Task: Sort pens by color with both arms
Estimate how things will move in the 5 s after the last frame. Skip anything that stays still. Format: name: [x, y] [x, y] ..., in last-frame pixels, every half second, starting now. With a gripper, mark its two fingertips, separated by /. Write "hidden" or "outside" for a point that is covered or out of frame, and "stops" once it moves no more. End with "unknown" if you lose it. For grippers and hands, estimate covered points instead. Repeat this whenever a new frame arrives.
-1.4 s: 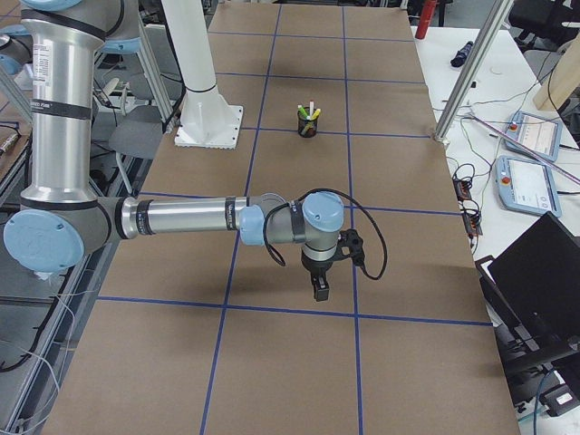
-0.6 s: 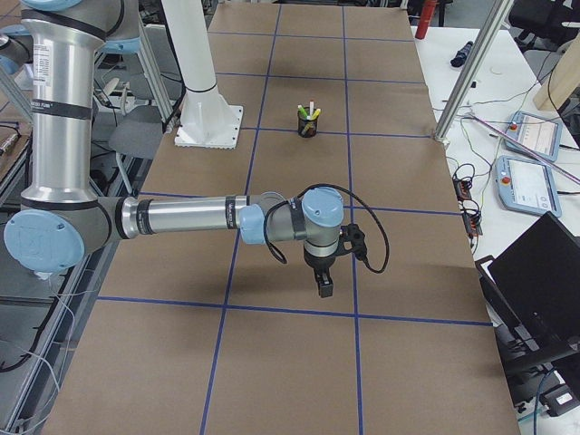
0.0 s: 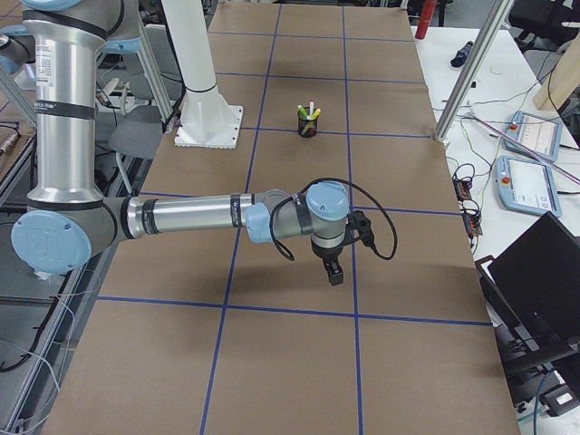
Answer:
robot's left gripper: outside outside outside/[340, 2] outside/[338, 6] outside/[338, 7] [345, 1]/[338, 8] stops
robot's right gripper: [323, 249]/[334, 278] [336, 235]/[349, 262] [348, 204]/[364, 228] [352, 164]/[369, 184] [350, 134]/[366, 152] [344, 114]/[357, 131] [339, 99]/[350, 113] [322, 100]/[334, 113] [309, 106]/[320, 117] [302, 110]/[312, 121] [304, 114]/[310, 121]

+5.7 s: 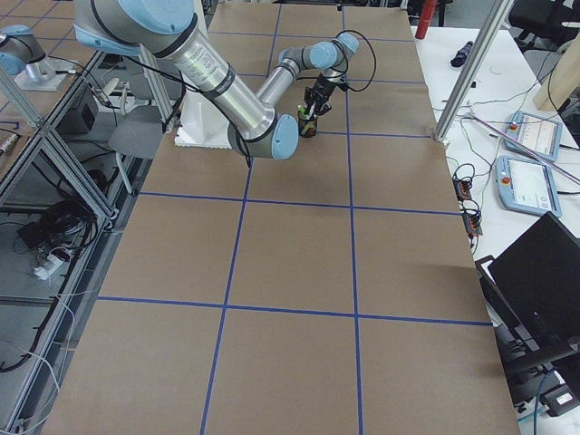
blue pen: [308, 123] [308, 123] [308, 123] [308, 123] [308, 123] [308, 123] [308, 122] [308, 120] [307, 118] [306, 107] [316, 100]
robot's right gripper: [305, 115]/[311, 120] [306, 115]/[309, 118] [307, 115]/[307, 115] [305, 113]/[309, 117] [300, 110]/[311, 121] [299, 114]/[308, 122] [300, 115]/[306, 121] [302, 116]/[304, 118] [301, 112]/[304, 114] [297, 97]/[299, 100] [303, 81]/[306, 84]

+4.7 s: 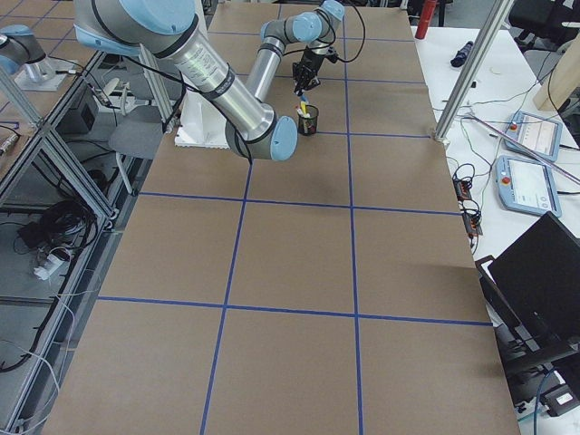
blue pen: [304, 101] [324, 99] [344, 97] [370, 113] [402, 147] [404, 162] [400, 174] [393, 161] [386, 146] [382, 138] [380, 141]
robot's right gripper: [297, 89]/[300, 92] [310, 79]/[313, 81] [332, 86]/[334, 88] [360, 111]/[361, 113] [389, 146]/[390, 149] [397, 172]/[398, 175] [386, 174]/[386, 177] [380, 154]/[380, 157] [371, 137]/[371, 139] [368, 137]/[368, 139] [366, 137]/[366, 142]

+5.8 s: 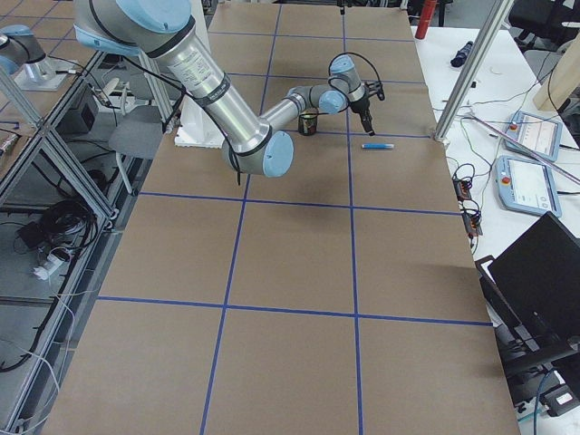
robot's left gripper: [350, 9]/[344, 16] [352, 22]/[349, 28] [351, 37]/[348, 45] [341, 53]/[339, 62] [326, 79]/[324, 90] [309, 93]/[307, 103] [300, 100]/[299, 108] [298, 103]/[297, 110] [295, 106]/[294, 112] stops
robot's right gripper: [372, 121]/[375, 135] [379, 126]/[382, 141] [388, 139]/[393, 155] [389, 162]/[396, 181] [386, 179]/[395, 199] [384, 184]/[393, 204] stops

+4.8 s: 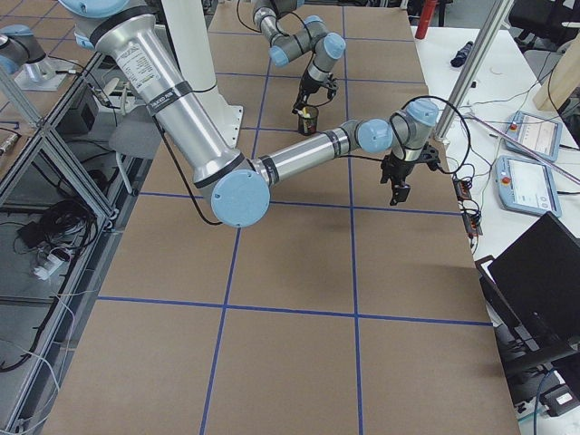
white marker with red cap: [305, 121] [303, 116] [301, 111] [301, 105] [306, 96] [311, 87] [326, 87] [345, 94] [363, 108] hidden hidden
robot's left gripper: [294, 108]/[293, 113] [293, 109]/[293, 111] [291, 104]/[291, 106] [286, 92]/[285, 94] [285, 79]/[284, 81] [297, 75]/[297, 77] [314, 77]/[313, 79] [332, 92]/[332, 94] [349, 108]/[349, 110] [361, 119]/[361, 121] [368, 126]/[369, 129]

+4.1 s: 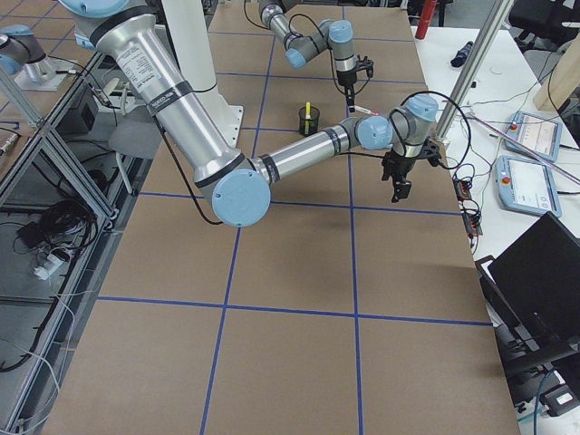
white marker with red cap: [368, 112] hidden hidden hidden hidden hidden hidden hidden [383, 138] stops
robot's left gripper: [353, 111]/[353, 113] [364, 122]/[364, 124] [369, 127]/[369, 130] [370, 127]/[370, 130] [371, 122]/[370, 133] [375, 116]/[375, 128] [375, 103]/[375, 115] [366, 78]/[365, 91] [357, 52]/[353, 65] [353, 39]/[347, 50] [354, 27]/[347, 37]
robot's right gripper: [385, 181]/[394, 201] [385, 181]/[394, 201] [384, 181]/[394, 200] [384, 181]/[394, 201] [384, 180]/[394, 200] [386, 178]/[395, 197] [388, 172]/[396, 191] [389, 163]/[397, 183] [384, 145]/[389, 164] [374, 127]/[376, 146] [363, 112]/[364, 130]

